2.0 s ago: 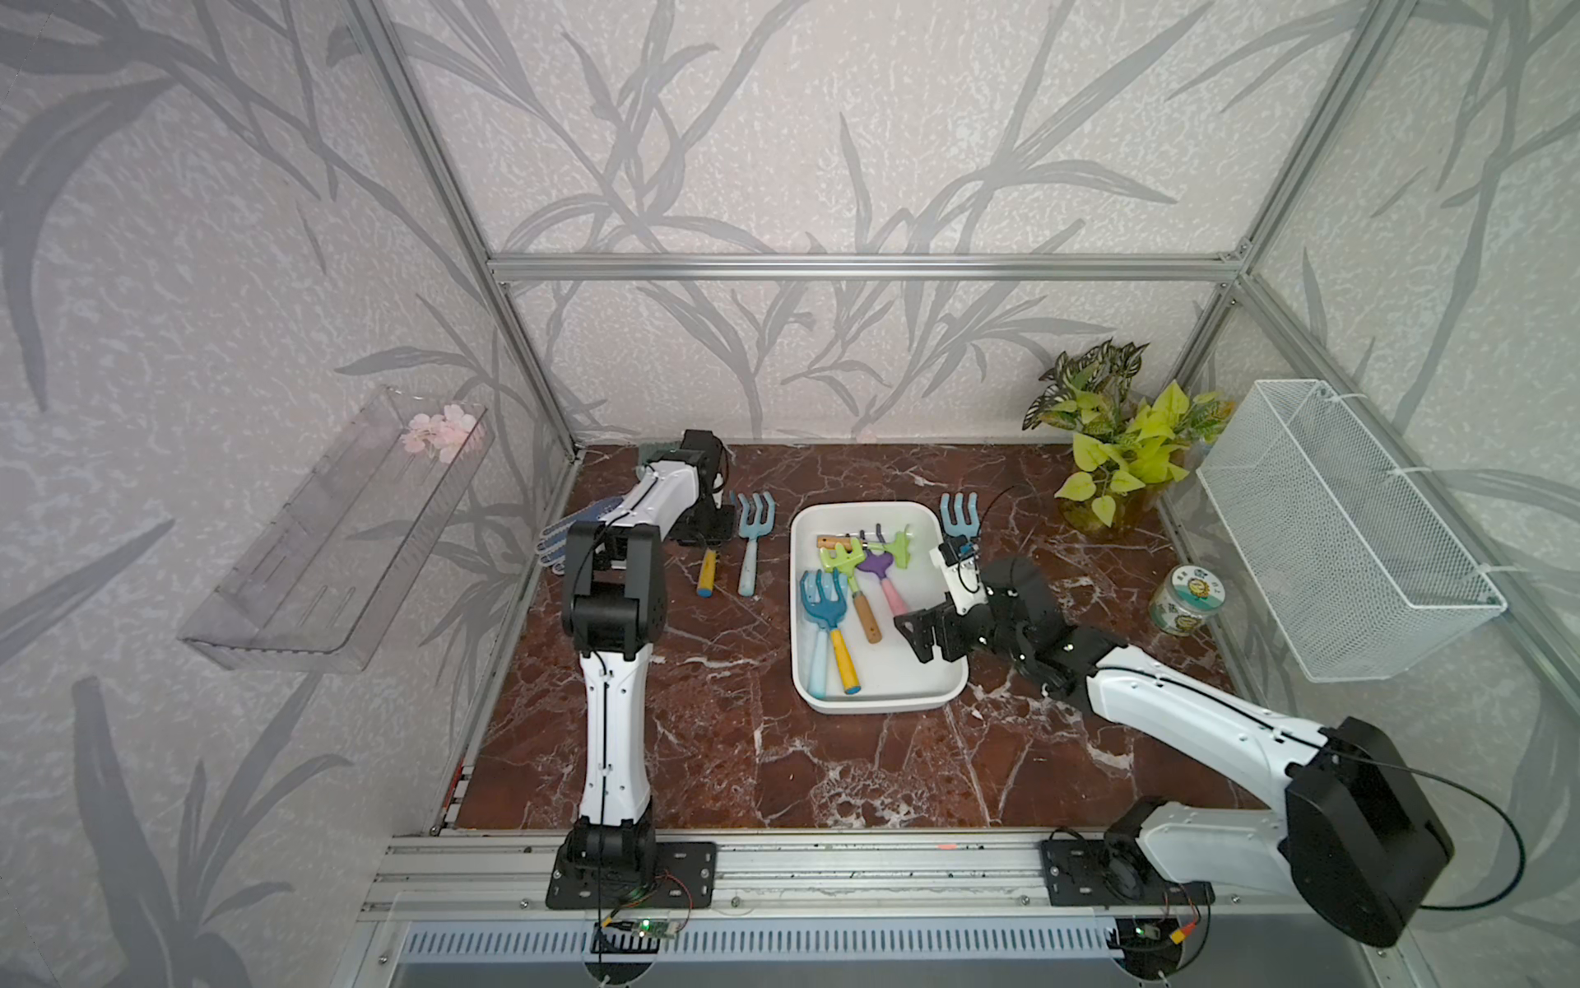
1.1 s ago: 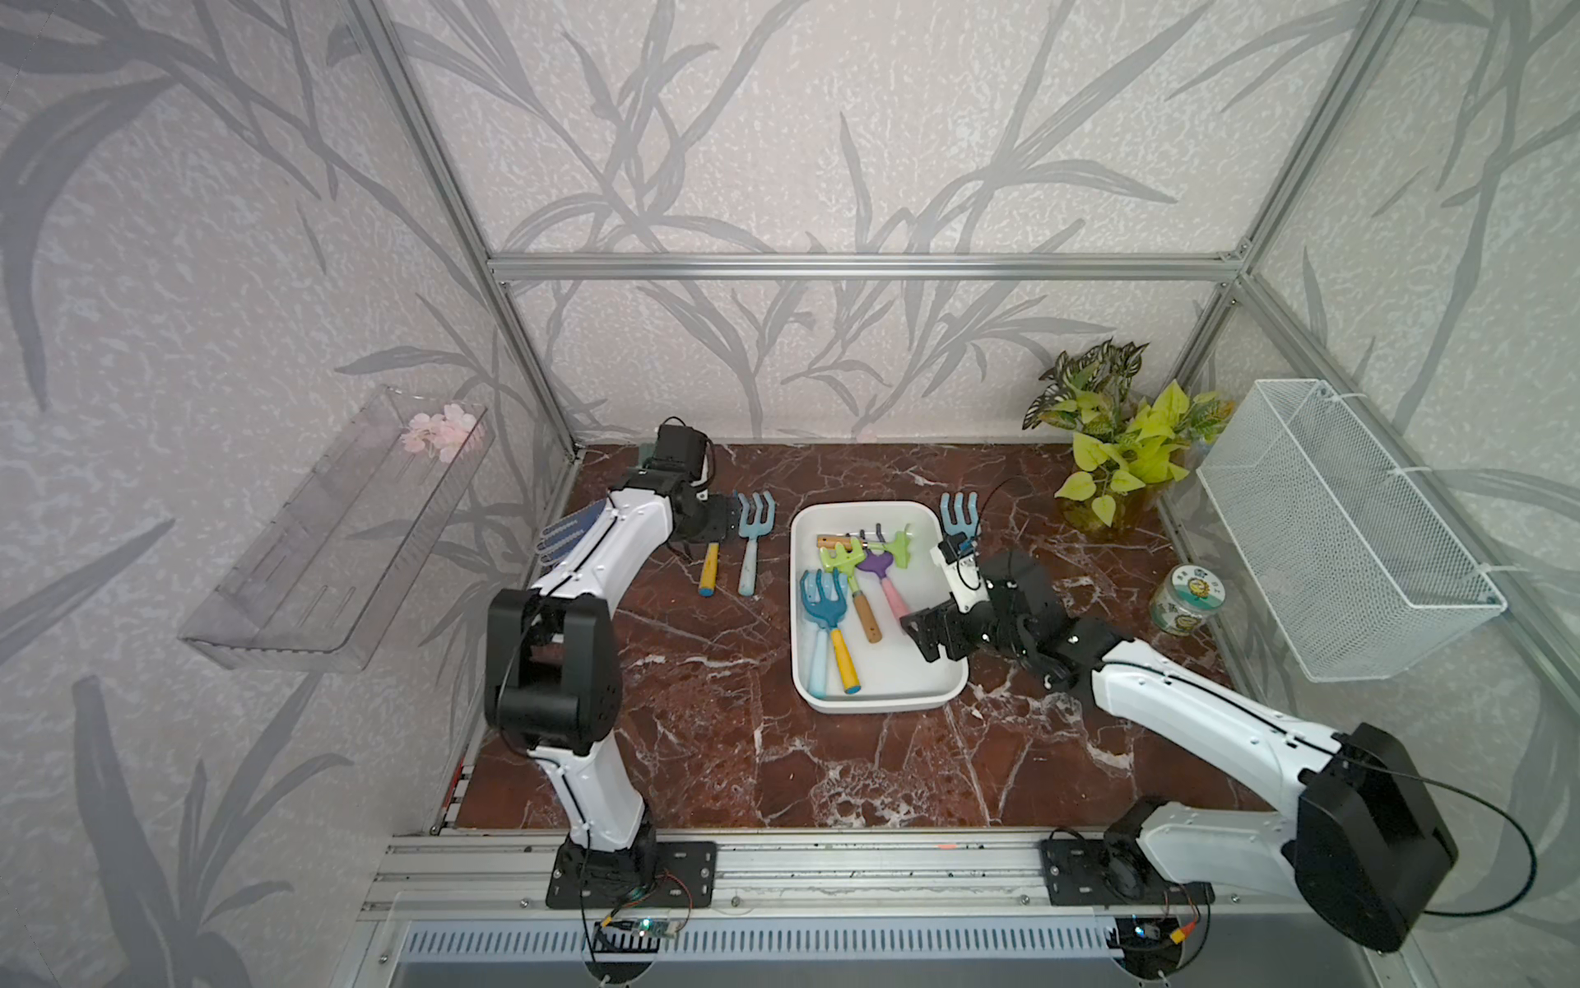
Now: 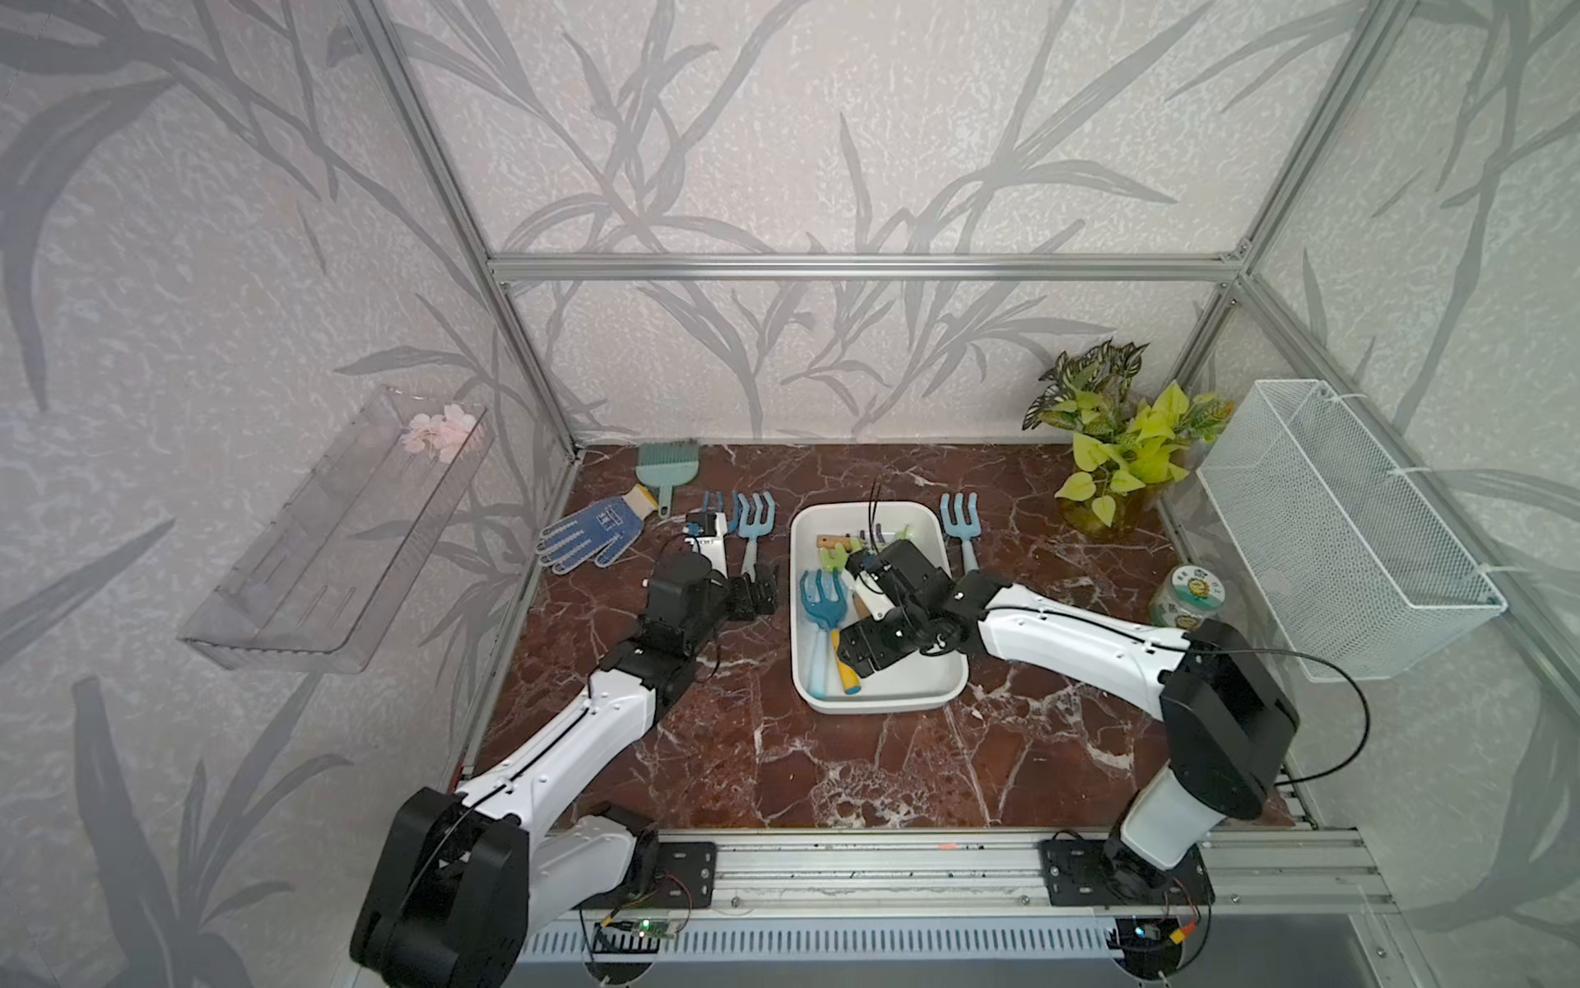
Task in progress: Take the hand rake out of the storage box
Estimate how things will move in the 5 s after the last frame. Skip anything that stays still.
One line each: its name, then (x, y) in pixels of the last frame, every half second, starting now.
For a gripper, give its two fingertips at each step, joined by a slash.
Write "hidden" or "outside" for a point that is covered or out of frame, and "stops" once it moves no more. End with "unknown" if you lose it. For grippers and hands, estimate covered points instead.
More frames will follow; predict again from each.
blue rake with yellow handle: (832, 630) (832, 630) (832, 630) (832, 630) (833, 623) (861, 595) (958, 558) (1009, 545) stops
robot's left gripper: (721, 564)/(779, 563) (712, 561)/(771, 560) (708, 562)/(766, 562) (708, 563)/(766, 562) (708, 562)/(766, 561) (707, 564)/(765, 561) (740, 569)/(792, 562) (763, 571)/(811, 564) (791, 547)/(835, 542) (760, 543)/(811, 536) (760, 564)/(810, 555)
robot's right gripper: (837, 656)/(879, 634) (823, 645)/(850, 631) (827, 654)/(847, 644) (824, 653)/(846, 642) (831, 654)/(843, 648) (845, 616)/(858, 610) (960, 574)/(974, 570) (1016, 568)/(1030, 566) (1010, 556)/(1023, 555) stops

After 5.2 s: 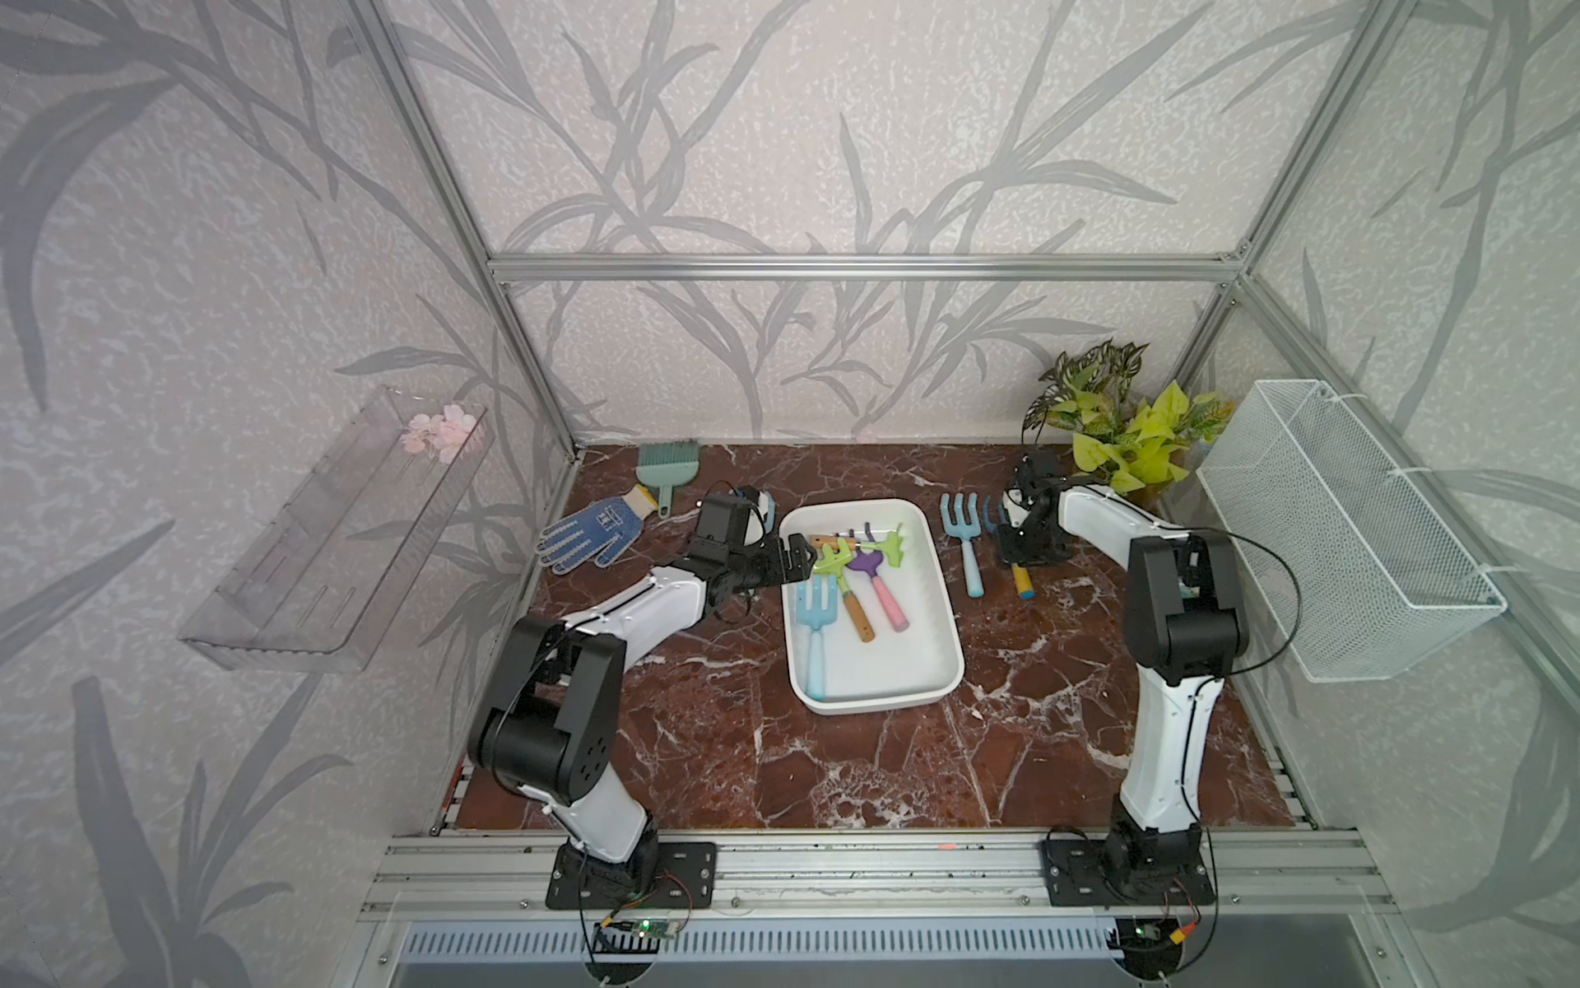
robot's left gripper: (766, 564)/(815, 555) (782, 557)/(830, 549) (797, 545)/(845, 538) (782, 538)/(835, 535) (797, 590)/(853, 600) (804, 627)/(852, 634) (815, 630)/(851, 635) (819, 634)/(854, 638) (834, 634)/(849, 636) (829, 627)/(840, 628) (816, 605)/(827, 608)
robot's right gripper: (1000, 564)/(1031, 562) (987, 557)/(1031, 554) (958, 567)/(998, 566) stops

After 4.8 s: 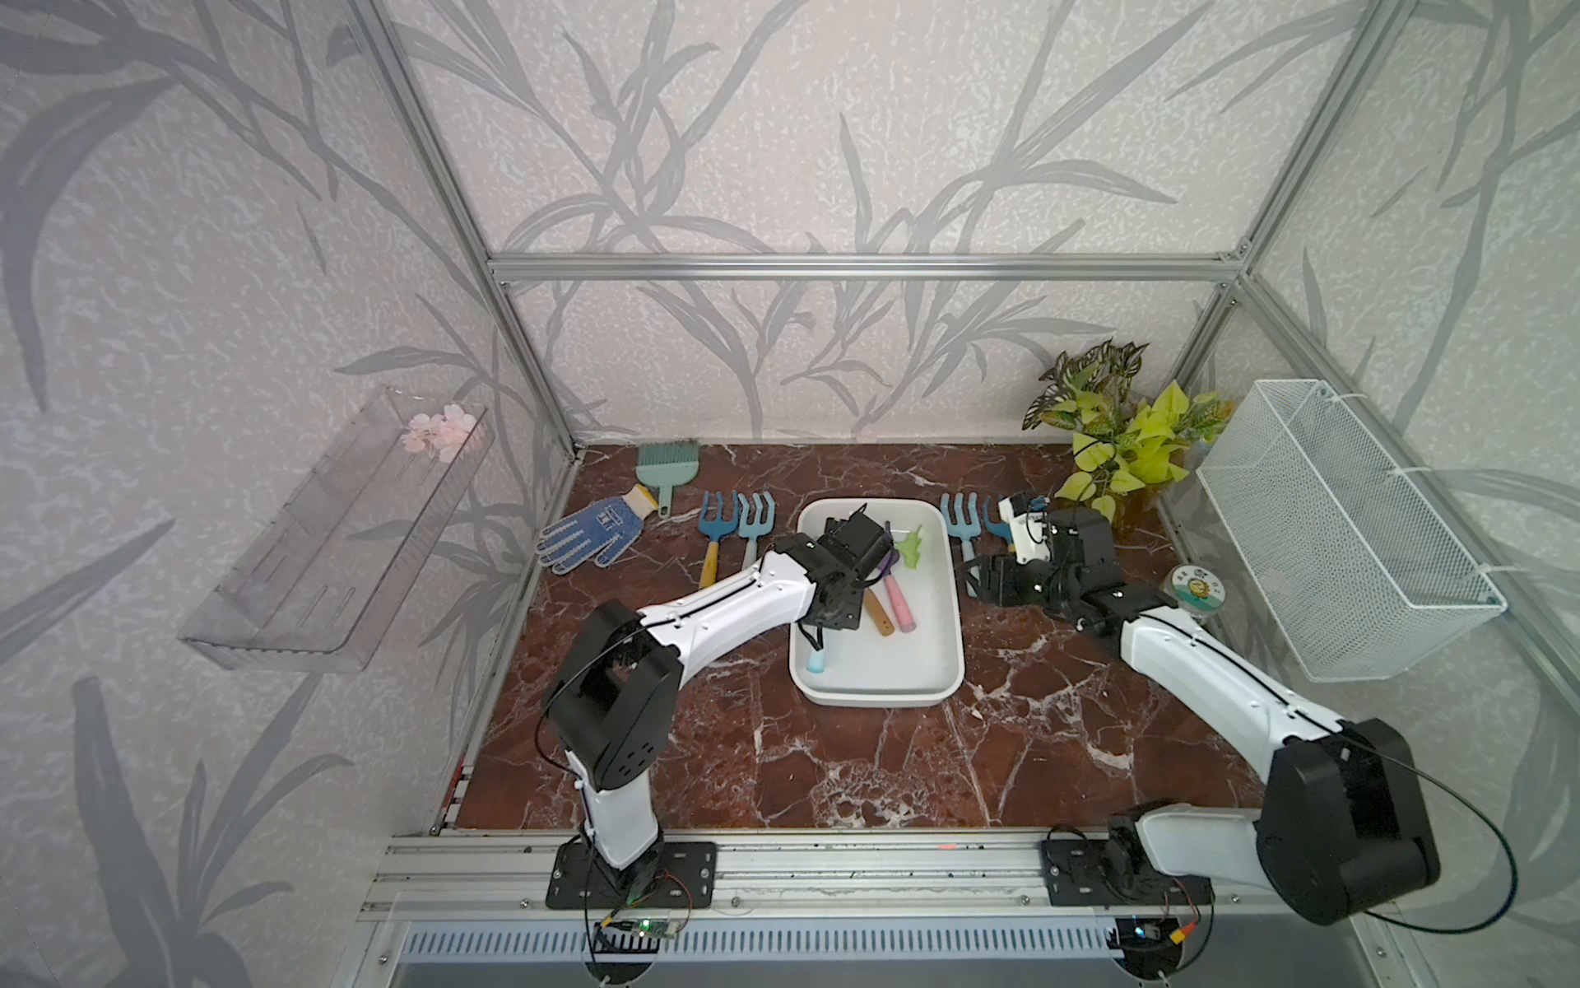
light blue hand fork: (825, 608) (806, 597) (754, 606) (707, 632) (702, 651) (697, 658) stops
robot's left gripper: (819, 608)/(831, 610) (803, 594)/(815, 596) (724, 588)/(736, 589) (696, 633)/(707, 634) (693, 649)/(704, 650) (690, 653)/(701, 654) (685, 657)/(698, 659) (672, 651)/(706, 656) (712, 587)/(755, 588) (728, 586)/(775, 590) (731, 584)/(779, 589)
robot's right gripper: (963, 568)/(995, 565) (962, 568)/(993, 565) (961, 569)/(992, 565) (961, 569)/(992, 565) (961, 569)/(992, 565) (961, 569)/(991, 565) (961, 569)/(991, 565) (961, 569)/(992, 565) (941, 574)/(972, 564) (877, 605)/(906, 583) (863, 611)/(891, 591)

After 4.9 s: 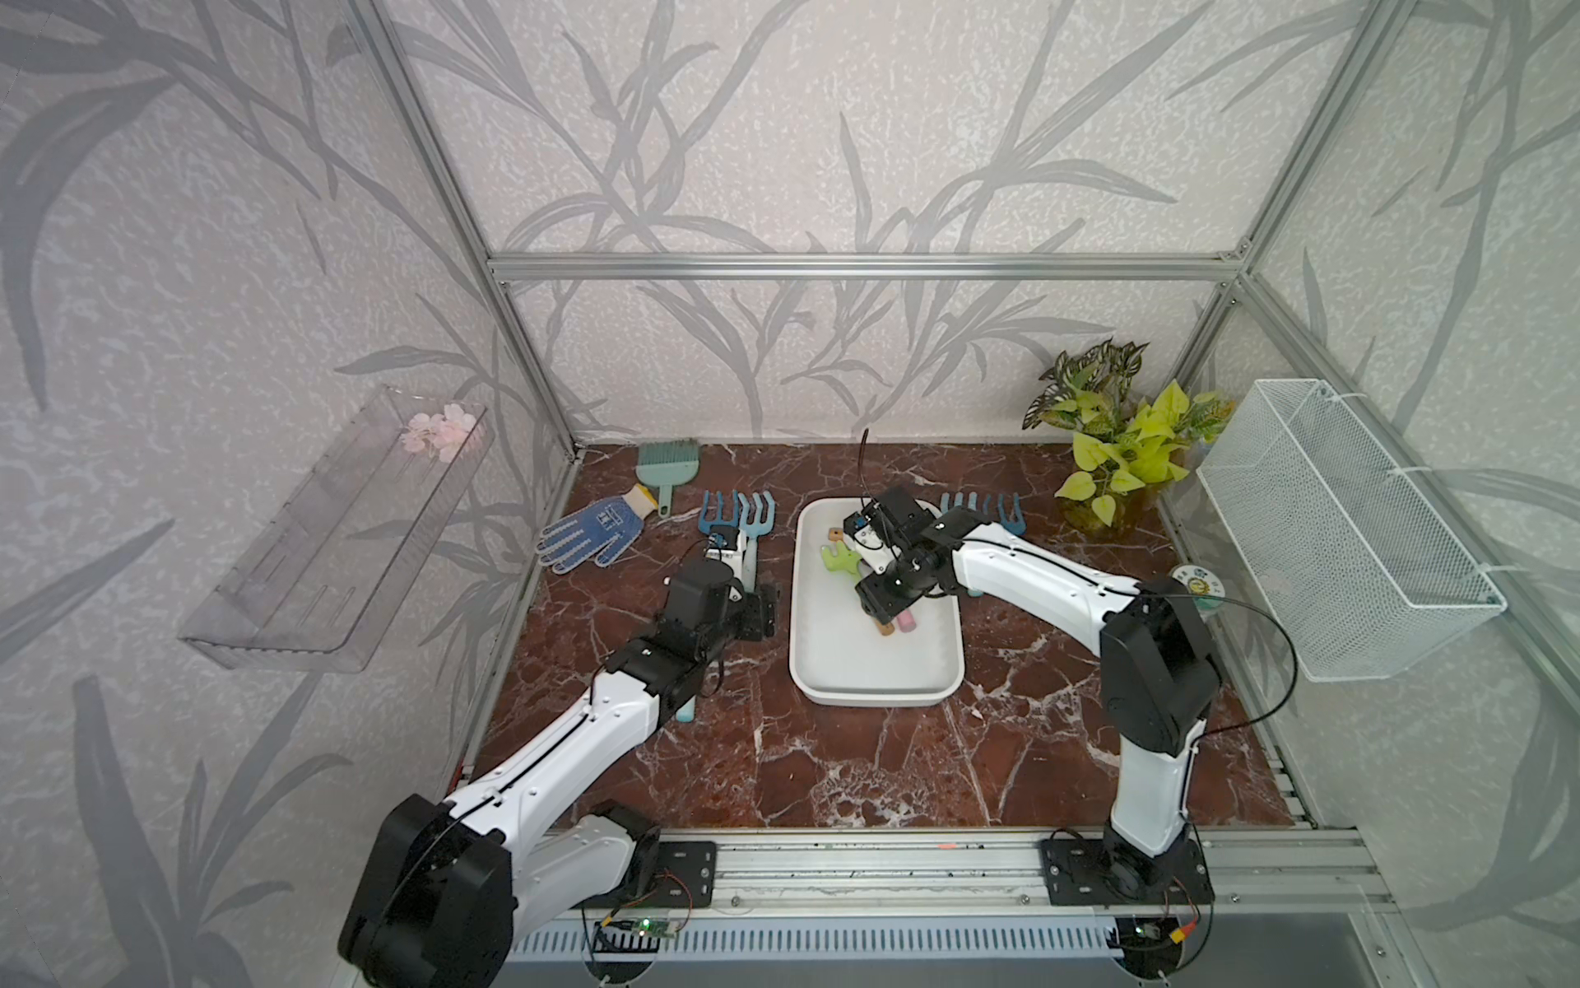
green rake with brown handle: (859, 585) (859, 585) (859, 585) (857, 587) (863, 594) (919, 576) (1004, 590) (1041, 620) (1045, 643) (1039, 656) (1039, 662)
robot's left gripper: (731, 584)/(778, 589) (733, 584)/(781, 589) (733, 586)/(781, 591) (734, 586)/(787, 593) (743, 584)/(800, 598) stops
robot's right gripper: (865, 610)/(892, 589) (850, 604)/(877, 586) (847, 607)/(871, 591) (851, 603)/(867, 593) (860, 609)/(874, 601) (912, 583)/(927, 577) (1007, 599)/(1024, 596) (1037, 628)/(1054, 628) (1039, 647)/(1056, 648) (1035, 667)/(1051, 667) (1032, 676)/(1056, 677)

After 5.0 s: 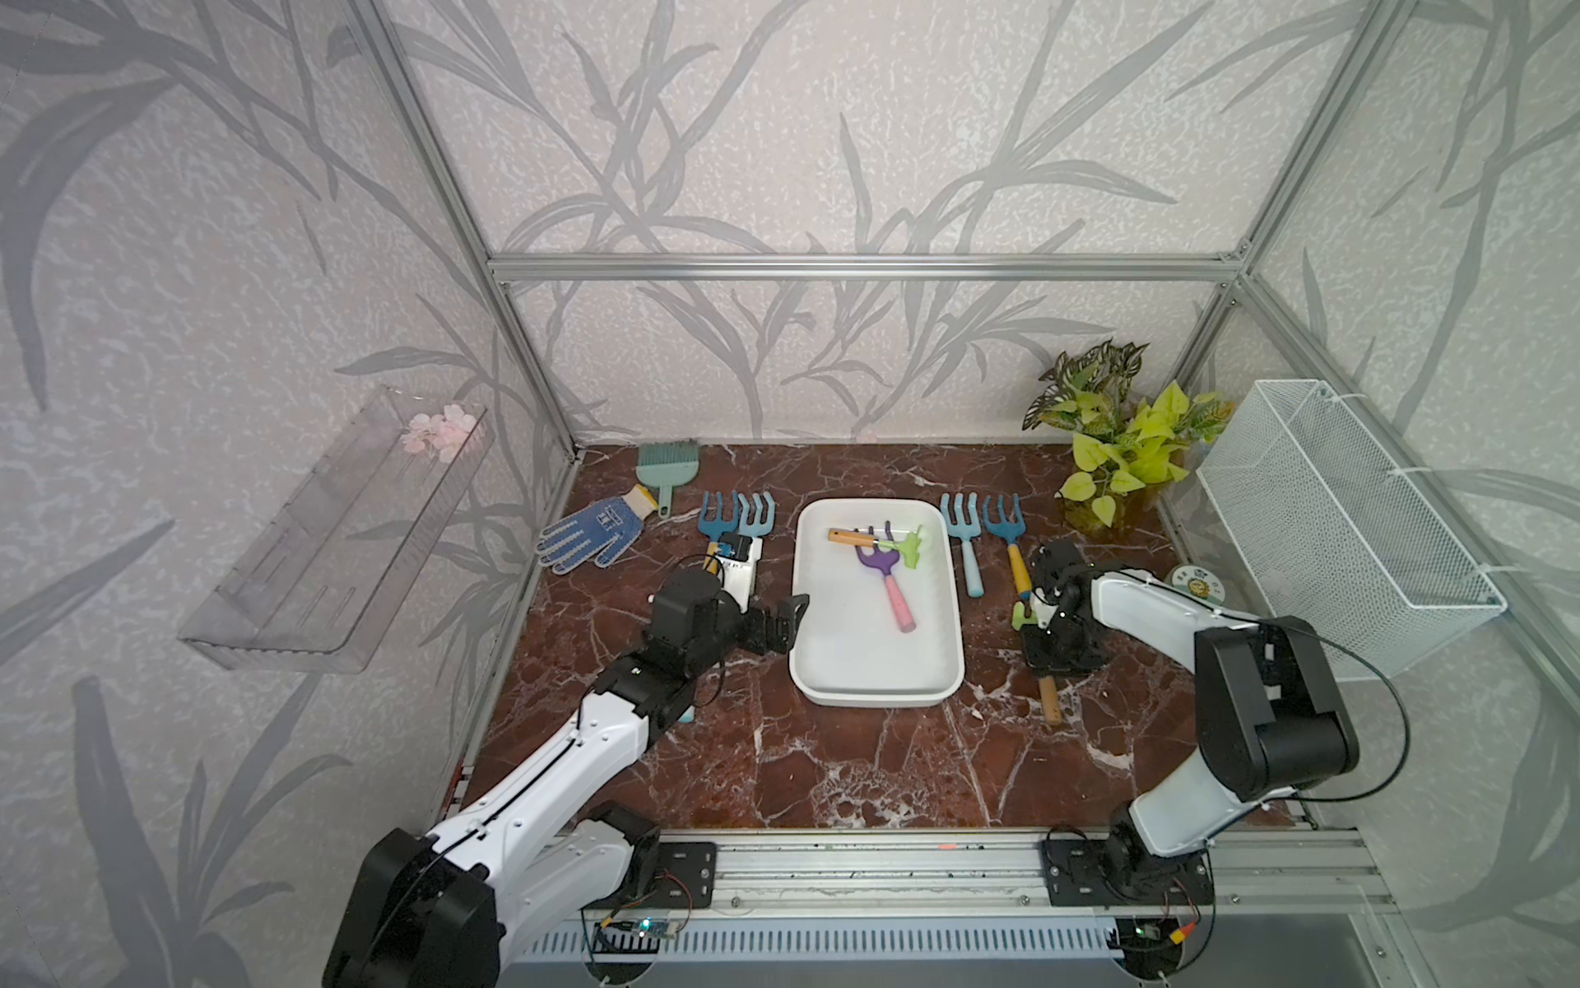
robot's left gripper: (752, 583)/(807, 601) (750, 584)/(806, 601) (759, 588)/(816, 604) (778, 572)/(835, 585) (815, 511)/(863, 545) (837, 508)/(872, 544) (846, 517)/(873, 550) (848, 530)/(868, 555) (849, 535)/(873, 565) (856, 551)/(872, 572) (861, 561)/(884, 589)
robot's right gripper: (1032, 676)/(1056, 677) (1011, 636)/(1058, 633) (958, 624)/(1019, 612) stops

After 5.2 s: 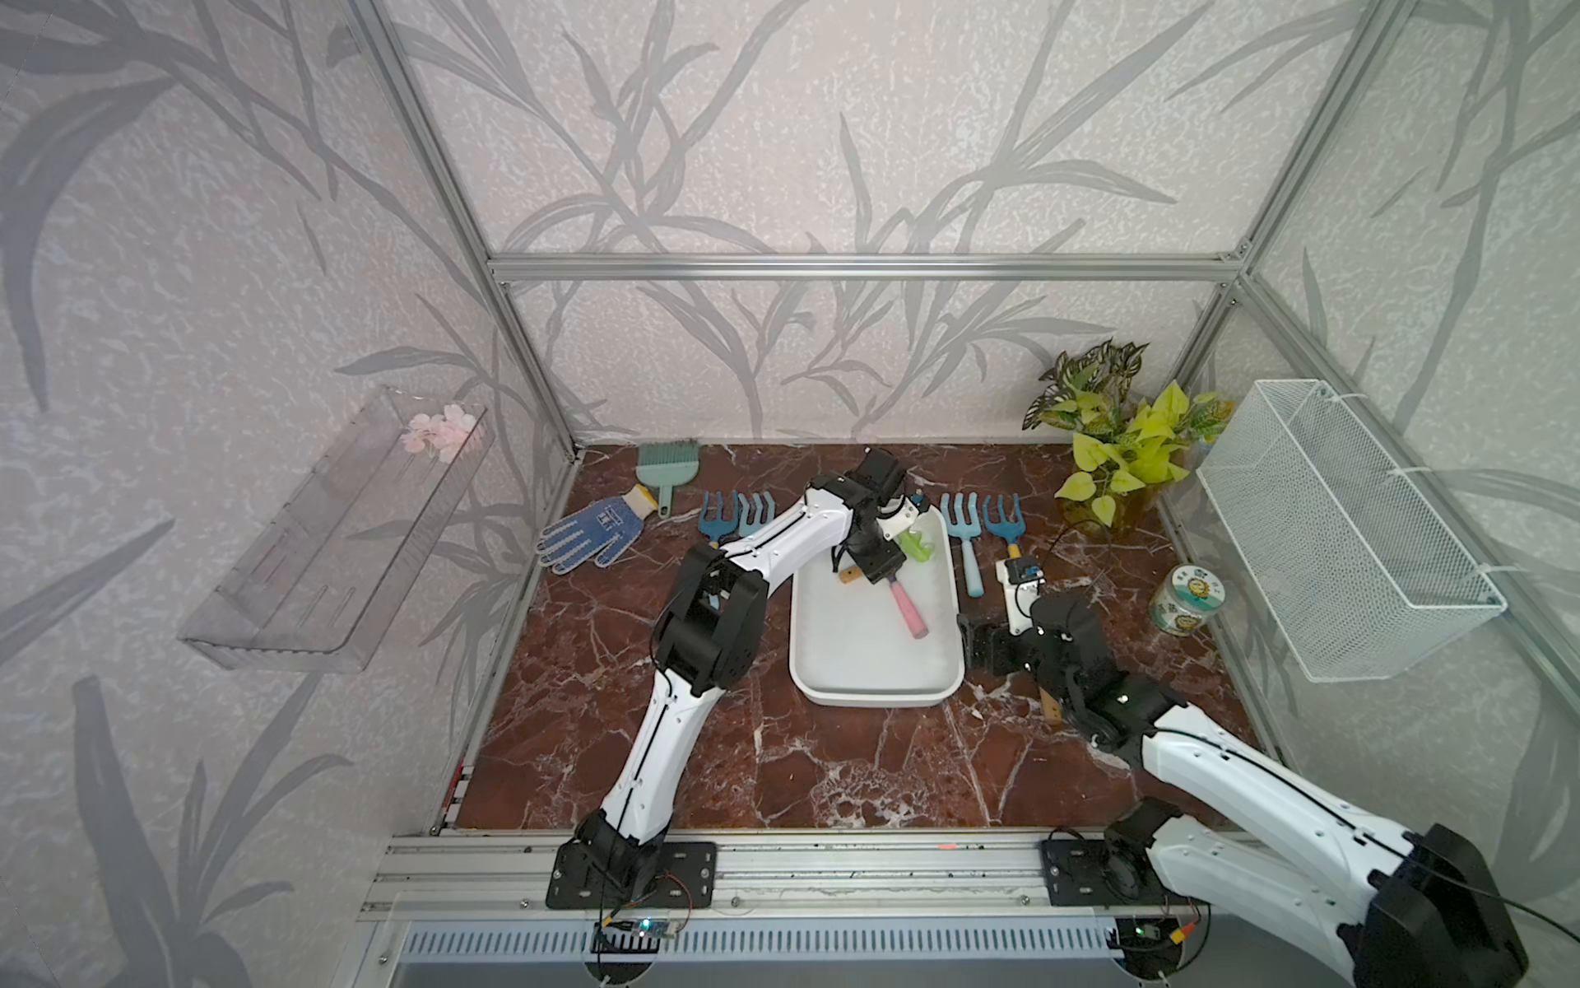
green rake with orange wooden handle: (886, 556) (886, 556) (886, 556) (886, 556) (886, 558) (881, 558) (867, 557) (849, 556) (805, 586) (770, 621) (746, 647)
robot's left gripper: (868, 545)/(891, 573) (871, 545)/(892, 569) (872, 548)/(890, 570) (871, 556)/(885, 573) (874, 560)/(882, 570) (872, 563)/(880, 572) (869, 544)/(878, 553) (849, 545)/(860, 552) (793, 589)/(807, 594) (741, 645)/(756, 647) (735, 654)/(750, 655)

